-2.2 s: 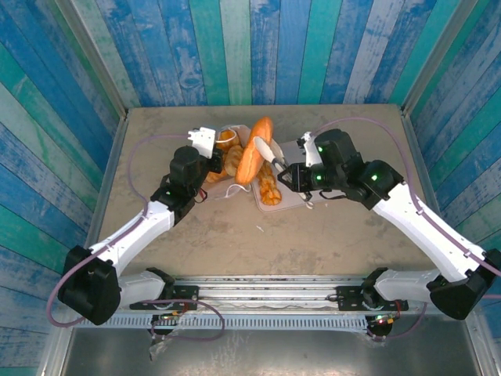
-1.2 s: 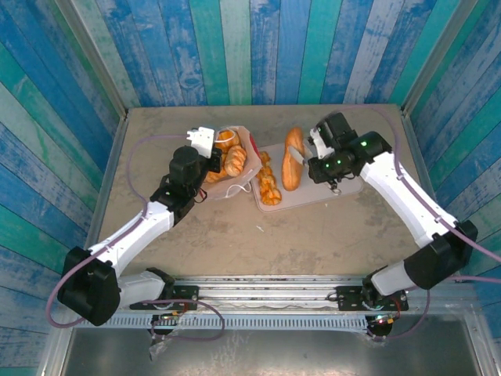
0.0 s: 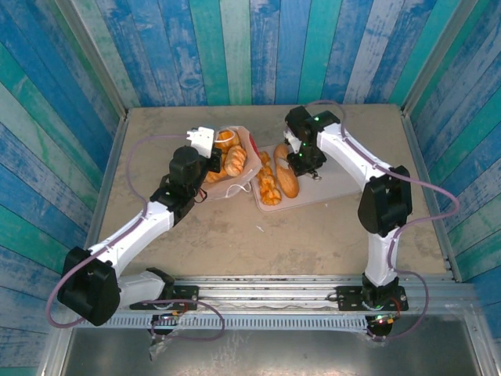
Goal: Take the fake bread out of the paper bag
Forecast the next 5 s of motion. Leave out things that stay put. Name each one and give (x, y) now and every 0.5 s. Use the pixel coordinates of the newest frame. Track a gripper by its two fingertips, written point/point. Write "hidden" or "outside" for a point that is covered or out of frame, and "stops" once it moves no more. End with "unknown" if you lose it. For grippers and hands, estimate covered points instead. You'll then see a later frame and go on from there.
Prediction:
white-tipped metal tongs: (298, 167) (295, 167) (293, 167) (294, 167) (299, 167) (305, 167) (301, 169) (282, 173) (263, 177) (259, 179) (255, 179)
robot's left gripper: (214, 138)/(214, 138) (214, 138)/(214, 138) (213, 137)/(213, 137) (213, 137)/(213, 137) (213, 137)/(213, 137) (212, 138)/(212, 138) (212, 141)/(212, 141) (214, 147)/(214, 147) (216, 151)/(216, 151) stops
robot's right gripper: (296, 175)/(306, 171) (291, 177)/(304, 172) (291, 176)/(305, 171) (291, 172)/(305, 167) (301, 169)/(315, 166) (306, 180)/(318, 178) (292, 177)/(303, 175) (268, 195)/(279, 192) (258, 185)/(269, 182) (255, 186)/(266, 184) (251, 187)/(263, 186)

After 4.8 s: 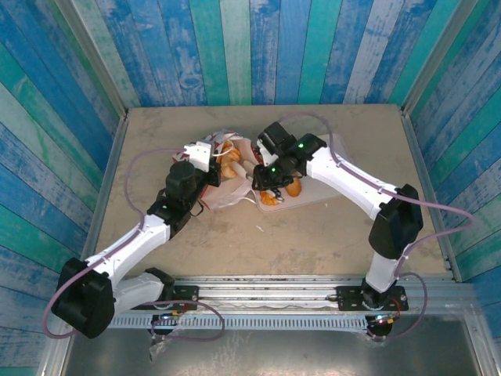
small striped bread roll: (230, 163) (230, 162) (228, 162) (226, 162) (224, 161) (224, 161) (224, 161) (224, 161) (225, 161) (226, 161) (237, 155)
white-tipped metal tongs: (258, 180) (250, 177) (245, 175) (243, 175) (240, 174) (239, 171) (239, 170) (239, 172) (242, 173) (250, 176) (263, 175)
robot's right gripper: (254, 188)/(265, 186) (246, 185)/(259, 183) (243, 183)/(257, 182) (238, 183)/(251, 181) (240, 182)/(252, 180) (241, 181)/(254, 178) (237, 181)/(250, 179) (239, 182)/(248, 180) (240, 185)/(247, 183) (247, 185)/(254, 184) (260, 188)/(266, 186)

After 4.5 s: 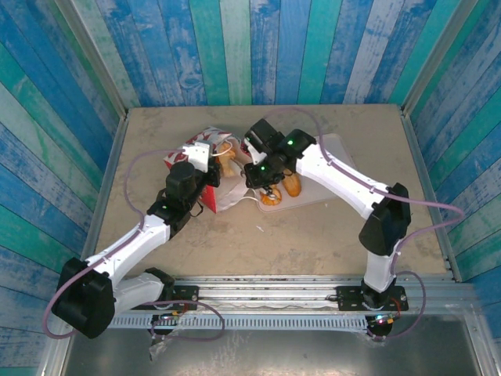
small striped bread roll: (226, 161) (237, 155) (248, 149) (257, 144) hidden hidden hidden hidden (296, 154) stops
white-tipped metal tongs: (250, 176) (263, 175) (275, 175) (288, 172) (304, 165) (308, 161) (305, 160) (303, 160) (302, 158) (305, 157) (309, 156)
robot's right gripper: (248, 185)/(254, 184) (260, 188)/(266, 186) (266, 192)/(272, 190) (292, 179)/(299, 177) (314, 174)/(320, 172) (313, 168)/(319, 166) (312, 170)/(319, 167) (304, 172)/(315, 168) (306, 166)/(314, 163) (314, 158)/(323, 155) (312, 166)/(320, 164)

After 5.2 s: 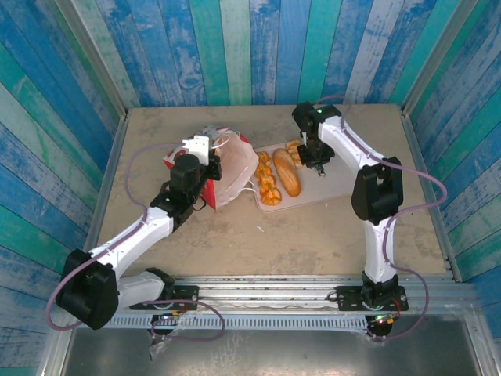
white-tipped metal tongs: (310, 156) (302, 161) (294, 166) (283, 172) (257, 182) (240, 181) (234, 183) (230, 183) (227, 183) (233, 182) (242, 181)
robot's right gripper: (311, 167)/(318, 165) (312, 167)/(320, 165) (318, 159)/(326, 158) (282, 178)/(291, 176) (254, 190)/(263, 188) (239, 189)/(248, 187) (231, 192)/(241, 191) (224, 193)/(236, 192) (222, 193)/(235, 193) (224, 196)/(234, 196) (231, 192)/(239, 191)

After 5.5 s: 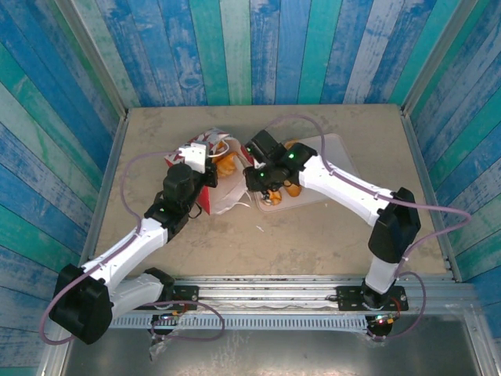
croissant: (225, 165) (231, 166) (242, 165) (275, 159) (330, 158) (326, 158) (321, 159) (317, 159) (315, 157) (315, 156) hidden
white-tipped metal tongs: (251, 179) (259, 181) (273, 184) (304, 183) (345, 180) (335, 170) (325, 160) (317, 152) (314, 148) (312, 147) (305, 154)
robot's right gripper: (248, 185)/(255, 184) (255, 187)/(262, 185) (268, 190)/(275, 188) (299, 189)/(306, 187) (345, 184)/(353, 184) (342, 181)/(349, 179) (332, 166)/(339, 164) (320, 156)/(326, 154) (315, 154)/(321, 152) (311, 154)/(321, 152) (314, 149)/(324, 147)

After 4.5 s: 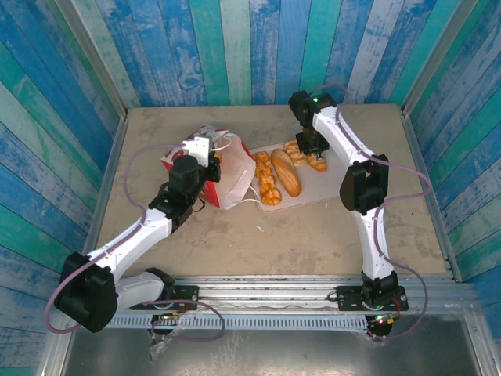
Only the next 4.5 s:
white-tipped metal tongs: (312, 147) (304, 155) (296, 162) (273, 172) (245, 183) (236, 186) stops
robot's right gripper: (311, 154)/(320, 152) (314, 150)/(323, 148) (308, 157)/(319, 157) (258, 194)/(267, 193) (236, 194)/(245, 194) (231, 195)/(241, 194) (234, 197)/(245, 193) (232, 195)/(242, 190) (235, 200)/(245, 194) (232, 202)/(243, 195)

